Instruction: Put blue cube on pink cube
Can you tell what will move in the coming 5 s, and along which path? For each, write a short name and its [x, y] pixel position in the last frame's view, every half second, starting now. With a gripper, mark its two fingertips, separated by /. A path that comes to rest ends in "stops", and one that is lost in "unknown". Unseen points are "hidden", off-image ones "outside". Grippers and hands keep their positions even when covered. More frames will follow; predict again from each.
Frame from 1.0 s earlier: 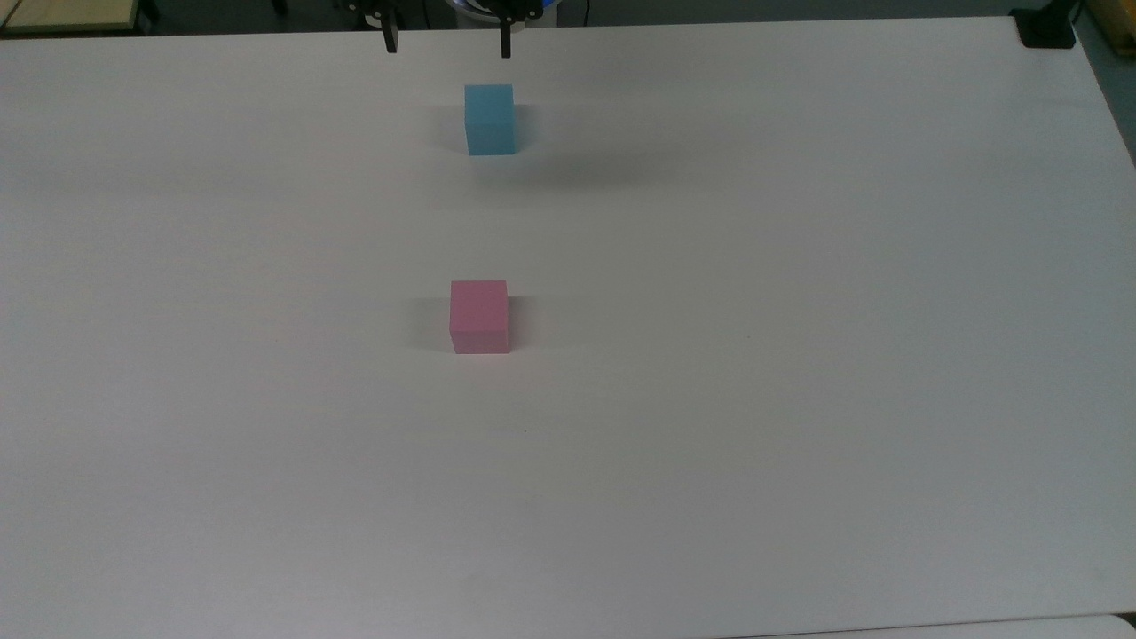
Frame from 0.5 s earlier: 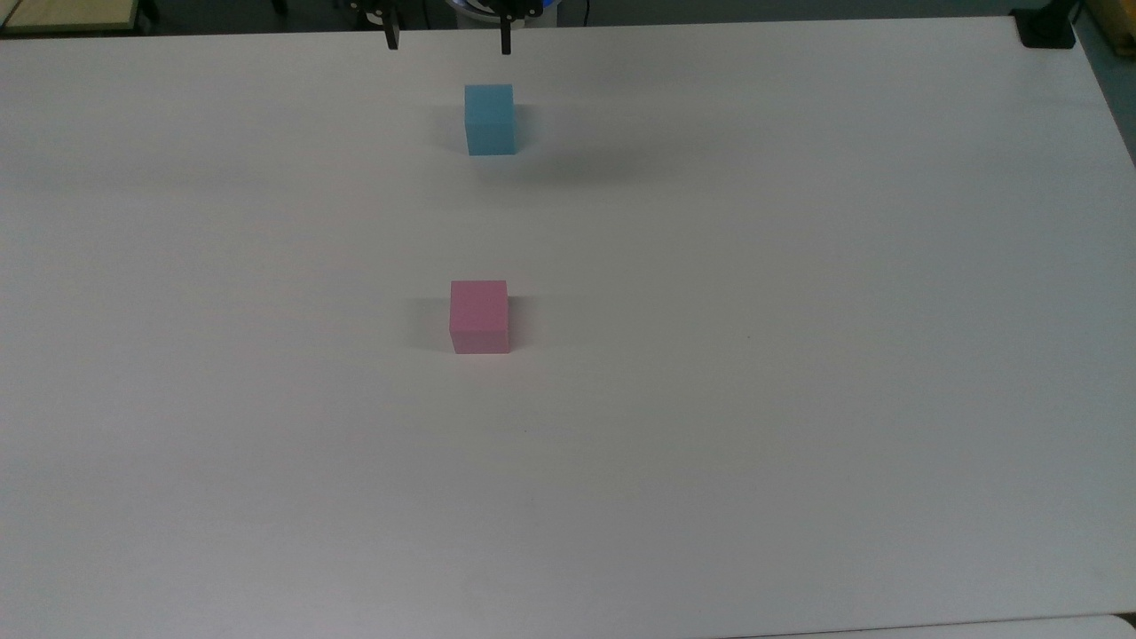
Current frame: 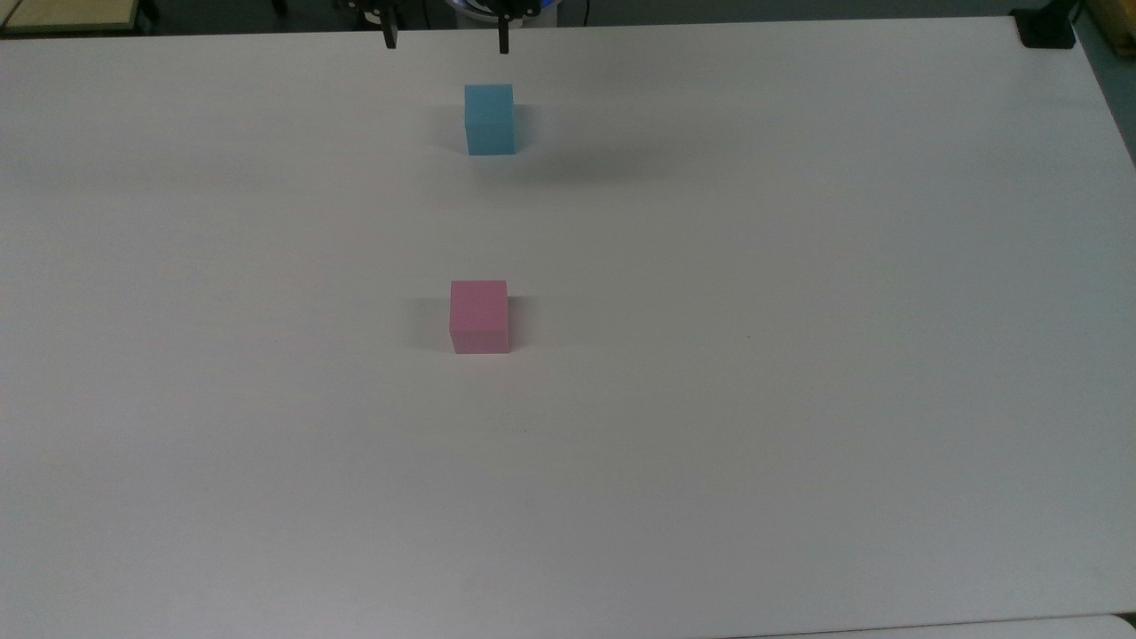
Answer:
blue cube: [490, 119] [490, 119] [490, 119] [490, 119] [490, 119] [490, 119] [490, 119] [485, 121] [483, 122] [478, 83] [472, 71]
gripper: [400, 43]/[500, 48] [395, 41]/[495, 46] [403, 6]/[501, 11] outside [458, 37]/[536, 38] [442, 83]/[513, 86] [448, 105]/[517, 106] [464, 125]/[507, 123] [464, 126]/[506, 125] [454, 97]/[501, 96] [445, 29]/[500, 28]

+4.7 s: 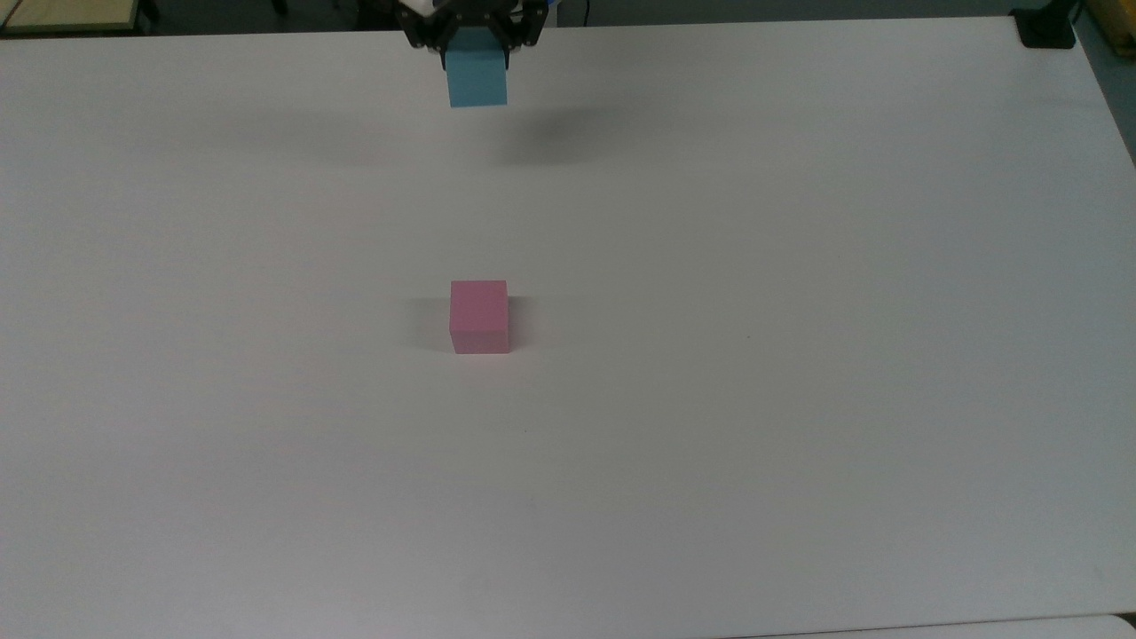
blue cube: [476, 64] [468, 77] [459, 151] [462, 241] [474, 279] [483, 289] stops
gripper: [451, 67]/[502, 66] [445, 42]/[502, 41] [428, 157]/[485, 156] [437, 246]/[492, 246] [462, 277]/[514, 277] [461, 285]/[512, 286] [460, 287]/[510, 289] [439, 286]/[517, 289] [431, 275]/[516, 279] [413, 159]/[513, 163] [400, 46]/[504, 54]

